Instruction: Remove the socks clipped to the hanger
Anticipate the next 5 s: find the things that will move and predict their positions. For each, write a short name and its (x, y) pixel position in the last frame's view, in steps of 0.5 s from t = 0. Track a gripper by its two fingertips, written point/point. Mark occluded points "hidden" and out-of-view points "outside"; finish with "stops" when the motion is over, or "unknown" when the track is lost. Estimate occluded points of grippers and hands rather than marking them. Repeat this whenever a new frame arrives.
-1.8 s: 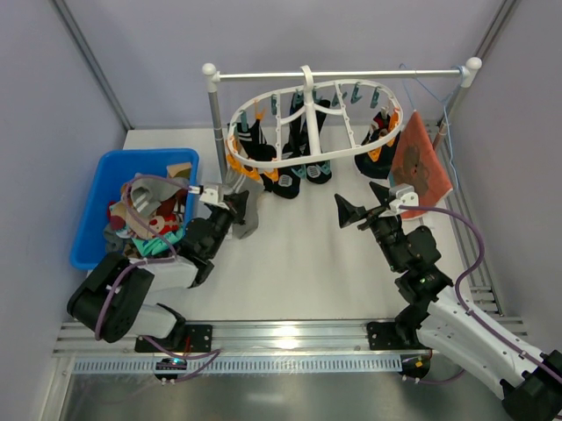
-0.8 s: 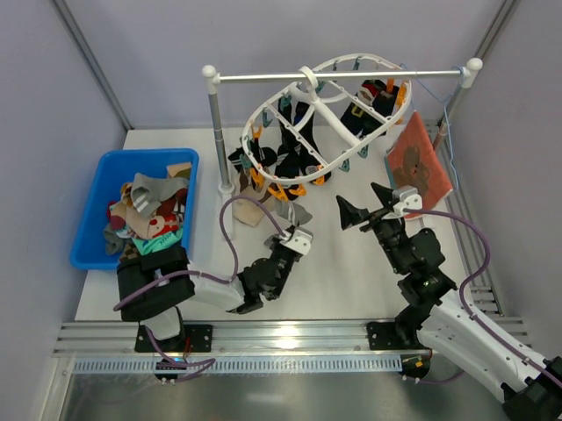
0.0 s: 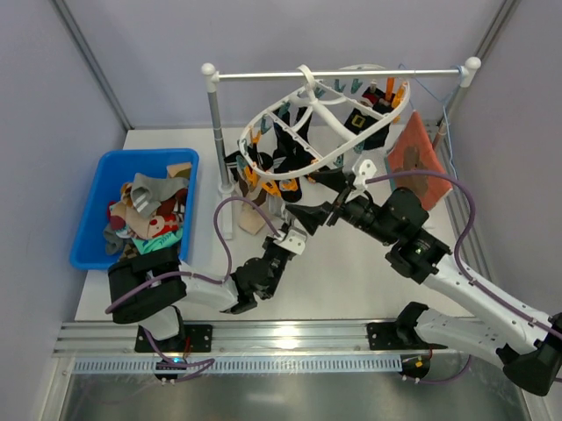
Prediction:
robot's right gripper: (288, 204)/(310, 174) (267, 205)/(290, 175) (257, 205)/(279, 178) (253, 211)/(277, 184) (246, 210)/(271, 185) (240, 212)/(267, 187) (241, 212)/(269, 190) (240, 208)/(271, 190) (248, 202)/(282, 188) (256, 209)/(288, 194) (265, 204)/(291, 192)

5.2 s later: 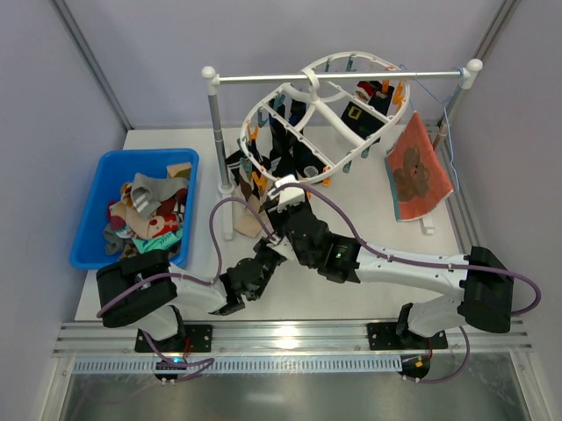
grey sock with white stripes: hidden hidden hidden hidden hidden hidden (279, 227) (264, 223) (224, 202) (184, 179) (140, 169)
robot's left gripper: (283, 225)/(283, 225) (284, 224)/(285, 224) (286, 223)/(286, 223) (286, 222)/(286, 222) (288, 221)/(289, 221) (289, 222)/(289, 222) (287, 221)/(288, 222) (269, 214)/(270, 214) (210, 195)/(210, 195) (157, 167)/(157, 167) (131, 158)/(131, 158)
robot's right gripper: (272, 201)/(290, 193) (282, 194)/(285, 192) (269, 196)/(292, 183) (262, 196)/(286, 182) (259, 192)/(283, 178) (269, 181)/(270, 181) (262, 190)/(282, 178) (292, 206)/(323, 190) (323, 215)/(358, 201) (333, 212)/(368, 200) (333, 212)/(368, 201)

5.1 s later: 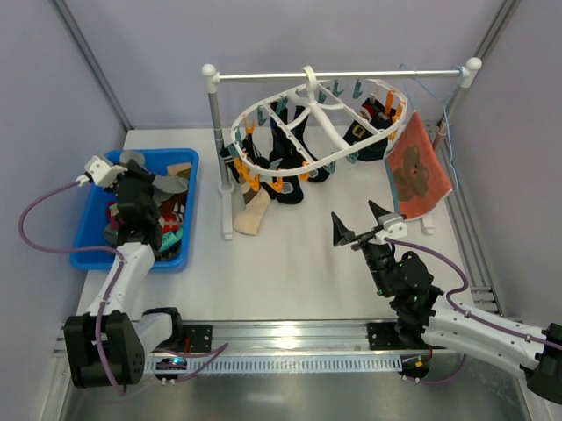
grey sock with white stripes: (134, 168) (145, 180) (145, 184) (145, 187) stops
beige and brown striped sock: (252, 208) (252, 208) (252, 208) (252, 208) (252, 208) (252, 208) (253, 208) (259, 207) (267, 209) (295, 216) (311, 224)
robot's left gripper: (131, 161)/(131, 160) (140, 175)/(140, 174) (138, 188)/(155, 168) (156, 185)/(181, 166) (180, 189)/(209, 184) (224, 192)/(251, 201) (237, 193)/(263, 201) (257, 193)/(257, 193) (271, 210)/(272, 210) (313, 224)/(313, 225) (313, 231)/(314, 231)

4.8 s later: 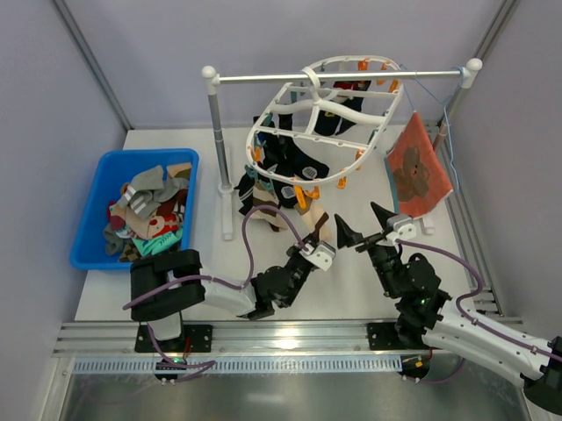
beige and brown striped sock: (314, 221) (305, 230) (298, 236) (297, 236) (295, 238) hidden (290, 243) (292, 240) (288, 240) (286, 247) (288, 250)
robot's left gripper: (318, 228)/(319, 229) (309, 228)/(310, 228) (300, 229)/(300, 229) (300, 229)/(300, 229) (300, 231)/(300, 231) (299, 232)/(300, 233) (298, 237)/(298, 237) (297, 234)/(297, 234) (288, 239)/(288, 240) (289, 247)/(289, 248) (289, 251)/(289, 252)
robot's right gripper: (335, 214)/(369, 202) (320, 218)/(350, 195) (273, 211)/(301, 185) (269, 213)/(299, 194) (266, 208)/(301, 194) (273, 198)/(310, 190) (277, 200)/(312, 193) (282, 208)/(315, 193) (284, 220)/(309, 197) (273, 242)/(290, 215) (274, 227)/(293, 202)

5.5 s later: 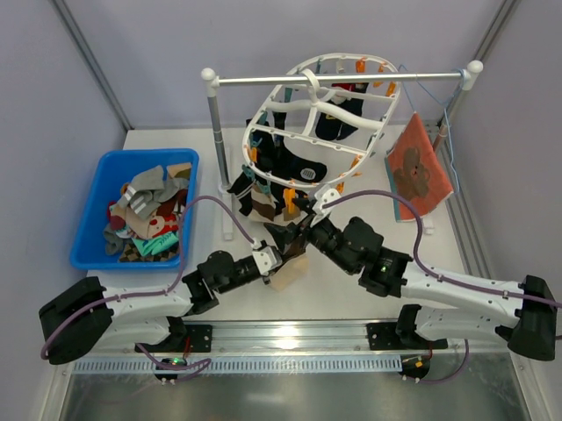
beige and brown striped sock: (290, 253) (289, 253) (289, 254) (287, 254) (289, 254) (289, 255) (289, 255) (289, 255) (292, 256) (297, 258) (311, 258)
robot's left gripper: (296, 254)/(296, 254) (298, 254)/(298, 255) (297, 255)/(298, 255) (294, 258)/(295, 258) (296, 259)/(297, 259) (297, 260)/(297, 260) (296, 259)/(296, 259) (293, 261)/(293, 261) (298, 261)/(298, 261) (301, 261)/(301, 261) (311, 261)/(311, 262)
robot's right gripper: (266, 222)/(292, 200) (269, 208)/(300, 196) (276, 195)/(303, 191) (280, 194)/(307, 191) (273, 196)/(301, 191) (283, 199)/(307, 196) (282, 191)/(304, 189) (291, 191)/(297, 191) (295, 191)/(301, 190) (303, 193)/(309, 192) (320, 193)/(326, 192)

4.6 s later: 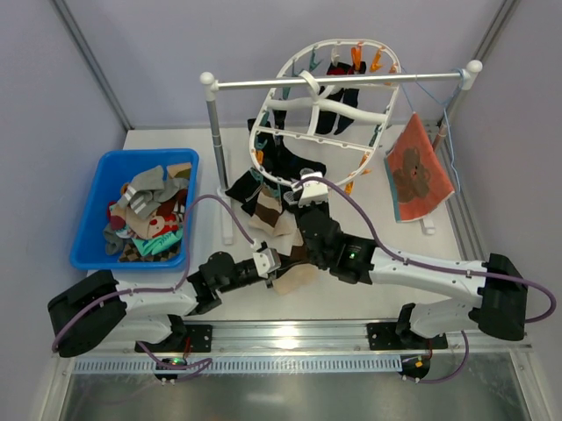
beige and brown striped sock: (298, 258) (313, 258) (329, 258) stops
robot's left gripper: (302, 260)/(302, 260) (313, 262)/(313, 262) (333, 261)/(333, 261) (341, 260)/(342, 260) stops
robot's right gripper: (304, 193)/(310, 192) (323, 193)/(329, 192) (347, 194)/(361, 193) (338, 204)/(373, 199) (325, 218)/(363, 211) (325, 214)/(359, 210) (334, 211)/(349, 208) (342, 204)/(343, 204) (327, 205)/(357, 201) (322, 206)/(351, 203) (334, 194)/(347, 194)

